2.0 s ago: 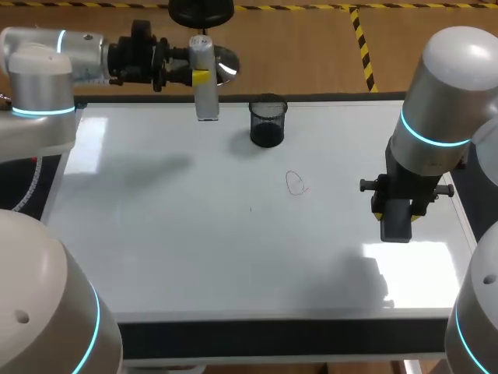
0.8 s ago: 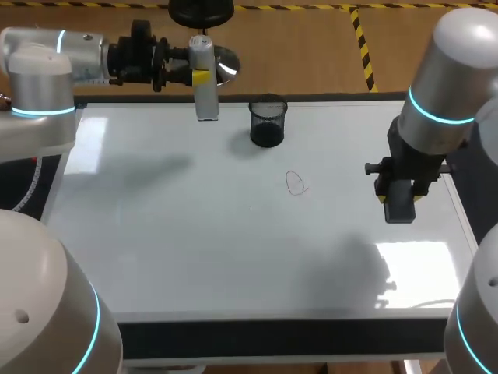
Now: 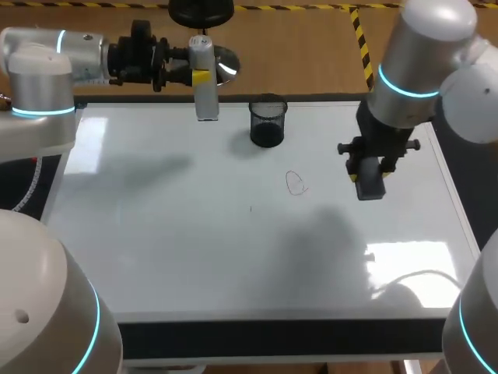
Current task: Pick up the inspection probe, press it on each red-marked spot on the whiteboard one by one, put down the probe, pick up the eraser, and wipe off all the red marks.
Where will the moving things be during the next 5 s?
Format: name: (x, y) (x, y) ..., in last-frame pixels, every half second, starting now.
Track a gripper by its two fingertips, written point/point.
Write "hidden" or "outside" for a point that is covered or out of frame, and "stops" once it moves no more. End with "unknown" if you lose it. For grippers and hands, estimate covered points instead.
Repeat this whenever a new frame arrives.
dark gray eraser: (368, 177) (345, 169) (345, 169) (340, 170) (323, 167) (300, 163) (291, 166) (279, 169) (269, 171) (272, 175) (287, 180)
robot's right gripper: (355, 180)/(377, 179) (332, 174)/(352, 173) (332, 173)/(352, 173) (330, 176)/(350, 175) (310, 172)/(330, 171) (287, 169)/(306, 166) (279, 172)/(297, 170) (271, 173)/(289, 171) (255, 177)/(273, 175) (259, 184)/(277, 184) (275, 187)/(293, 189)

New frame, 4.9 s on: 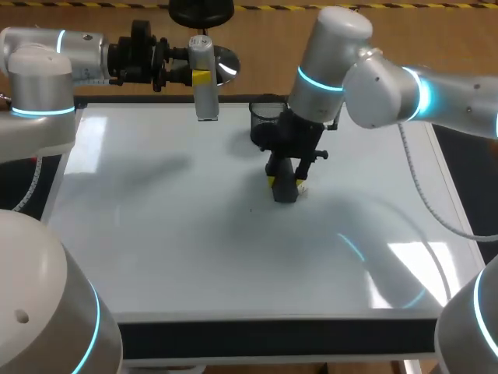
dark gray eraser: (285, 179) (296, 182) (305, 183) (307, 173) (295, 169) (282, 168) (284, 173) (291, 177) (304, 181) (310, 179) (316, 183)
robot's right gripper: (271, 187)/(289, 189) (284, 187)/(302, 189) (294, 194)/(314, 198) (301, 186)/(321, 188) (275, 173)/(295, 173) (273, 178)/(292, 176) (271, 181)/(290, 179) (279, 185)/(299, 184) (295, 190)/(314, 189) (299, 187)/(319, 186) (306, 192)/(327, 192)

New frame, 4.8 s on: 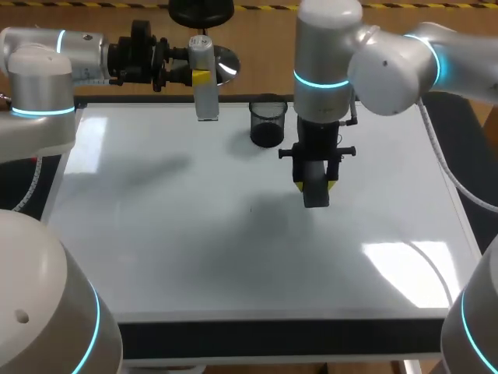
dark gray eraser: (314, 182) (319, 184) (322, 185) (337, 192) (358, 204) (378, 215) (394, 218) (399, 216) stops
robot's right gripper: (303, 191)/(324, 190) (308, 193)/(329, 193) (310, 194)/(331, 193) (323, 199)/(344, 199) (345, 212)/(367, 212) (366, 224)/(388, 225) (379, 225)/(401, 227) (386, 222)/(407, 224) (385, 223)/(406, 225) (377, 215)/(417, 218) (379, 204)/(421, 206)

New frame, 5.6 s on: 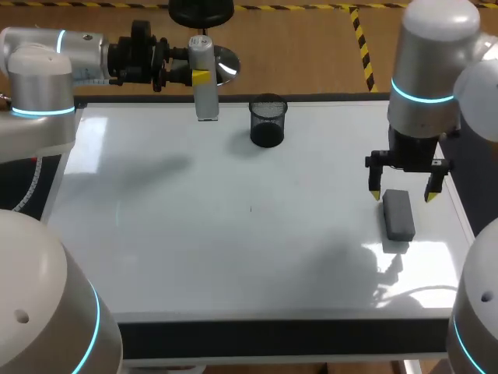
white inspection probe: (204, 79) (205, 78) (213, 74) (228, 72) (243, 67) (257, 63) (264, 62) (266, 64) (268, 66) (268, 71) (268, 77)
robot's left gripper: (210, 57)/(210, 71) (211, 56)/(210, 70) (220, 53)/(220, 67) (235, 50)/(235, 64) (252, 45)/(252, 58) (267, 43)/(267, 55) (280, 36)/(280, 48) (278, 38)/(277, 49) (276, 46)/(276, 57) (276, 50)/(276, 61) (277, 59)/(277, 70)

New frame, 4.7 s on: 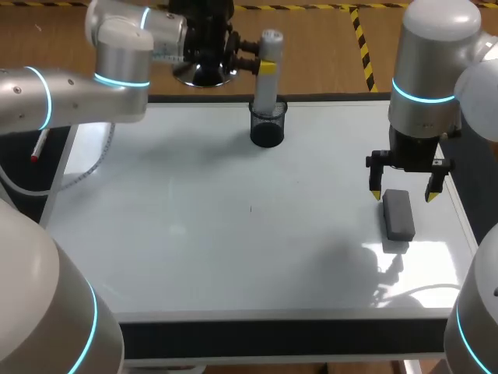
white inspection probe: (268, 72) (268, 80) (265, 87) (265, 91) (265, 96) (265, 100) stops
robot's left gripper: (277, 53)/(276, 64) (277, 61)/(276, 72) (274, 68)/(272, 79) (272, 70)/(270, 82) (272, 74)/(271, 87) (272, 80)/(271, 93) (272, 84)/(271, 97) (271, 85)/(271, 99) (271, 78)/(270, 102) (269, 71)/(268, 94) (262, 68)/(262, 91)

